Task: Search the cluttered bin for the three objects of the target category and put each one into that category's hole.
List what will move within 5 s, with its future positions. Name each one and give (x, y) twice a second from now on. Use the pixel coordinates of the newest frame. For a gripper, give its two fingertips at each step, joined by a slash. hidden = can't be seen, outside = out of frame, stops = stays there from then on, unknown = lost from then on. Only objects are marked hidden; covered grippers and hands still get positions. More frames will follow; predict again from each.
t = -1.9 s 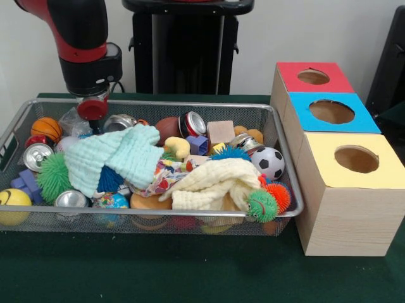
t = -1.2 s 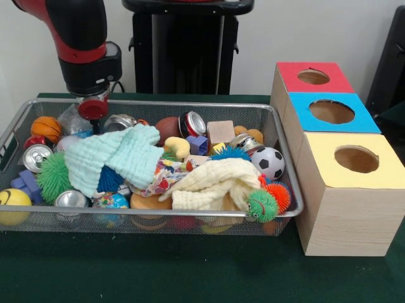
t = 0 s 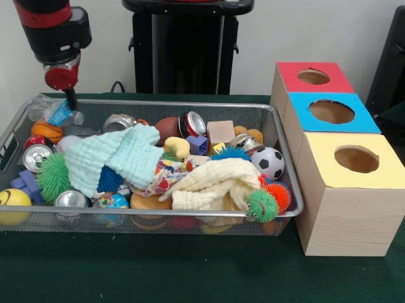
clear plastic bottle with blue label: (54, 112) (72, 122) stops
gripper: (70, 103)/(70, 103) (59, 92)/(59, 92) (58, 83)/(58, 81) (60, 88)/(60, 76) (41, 104)/(43, 93) (29, 120)/(32, 110) (48, 116)/(52, 105) (68, 115)/(71, 103) (75, 120)/(78, 107) (83, 119)/(86, 107) (89, 127)/(91, 115)

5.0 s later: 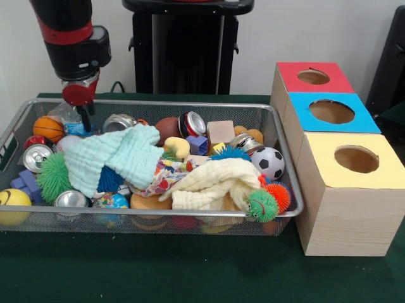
clear plastic bottle with blue label: (72, 122) (68, 122) (66, 121) (66, 122) (66, 124) (66, 124) (63, 121) (52, 106) (31, 91) (13, 83) (13, 76)
small orange basketball: (48, 129) (46, 131) (46, 131) (45, 131) (45, 132) (45, 132) (44, 131) (42, 124) (43, 122) (69, 129) (89, 129)
gripper: (89, 128)/(91, 116) (82, 132)/(84, 120) (80, 133)/(81, 120) (78, 137)/(80, 125) (77, 141)/(79, 129) (78, 141)/(78, 129) (78, 138)/(79, 126) (68, 117)/(70, 105) (47, 98)/(51, 88) (30, 84)/(32, 80) (31, 76)/(33, 73)

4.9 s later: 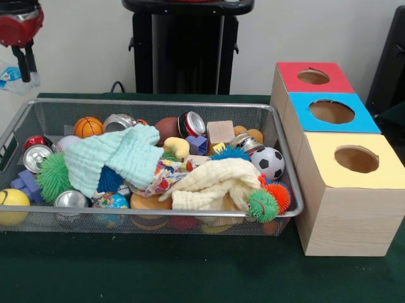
clear plastic bottle with blue label: (9, 77) (29, 71) (51, 72) (107, 112) (119, 123) stops
gripper: (27, 79)/(29, 75) (45, 71)/(47, 68) (65, 67)/(65, 64) (94, 66)/(94, 66) (129, 65)/(129, 65) (131, 73)/(131, 73) (114, 90)/(114, 85) (115, 95)/(114, 83) (98, 104)/(99, 92) (72, 117)/(75, 106) (81, 119)/(84, 108)

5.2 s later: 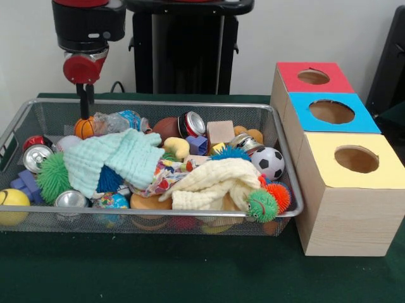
gripper: (84, 116)/(87, 105) (92, 108)/(94, 97) (99, 112)/(101, 100) (112, 127)/(113, 115) (128, 138)/(127, 126) (143, 137)/(141, 125) (135, 122)/(134, 110) (118, 113)/(119, 102) (119, 119)/(120, 107) (125, 124)/(126, 111) (129, 125)/(129, 112)

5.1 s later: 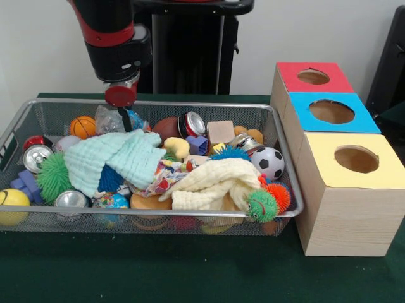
clear plastic bottle with blue label: (119, 122) (109, 128) (105, 129) (104, 125) (101, 112) (83, 99) (75, 91) (104, 87) (161, 81) (231, 74) (280, 78)
small orange basketball: (84, 129) (67, 128) (53, 129) stops
crushed silver can: (114, 128) (101, 130) (94, 130) stops
gripper: (129, 127)/(129, 114) (114, 138)/(114, 125) (110, 140)/(110, 129) (109, 138)/(109, 127) (106, 119)/(108, 108) (90, 105)/(93, 94) (74, 98)/(81, 89) (107, 93)/(116, 84) (170, 86)/(175, 77) (244, 76)/(244, 68) (295, 79)/(292, 73)

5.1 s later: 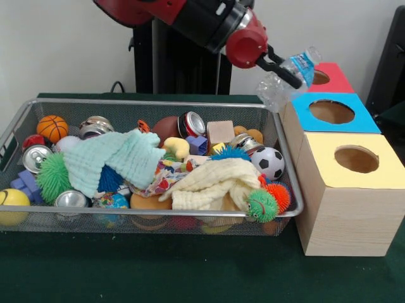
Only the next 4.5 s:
clear plastic bottle with blue label: (289, 80) (332, 78) (344, 76) (359, 71) (361, 71) (354, 79) (348, 85) (347, 85) (344, 87) (336, 94)
gripper: (305, 81)/(301, 74) (345, 77)/(338, 71) (356, 75)/(348, 69) (371, 70)/(362, 65) (372, 70)/(363, 64) (365, 75)/(356, 69) (359, 80)/(348, 74) (358, 80)/(347, 74) (356, 81)/(345, 75) (347, 89)/(336, 82)

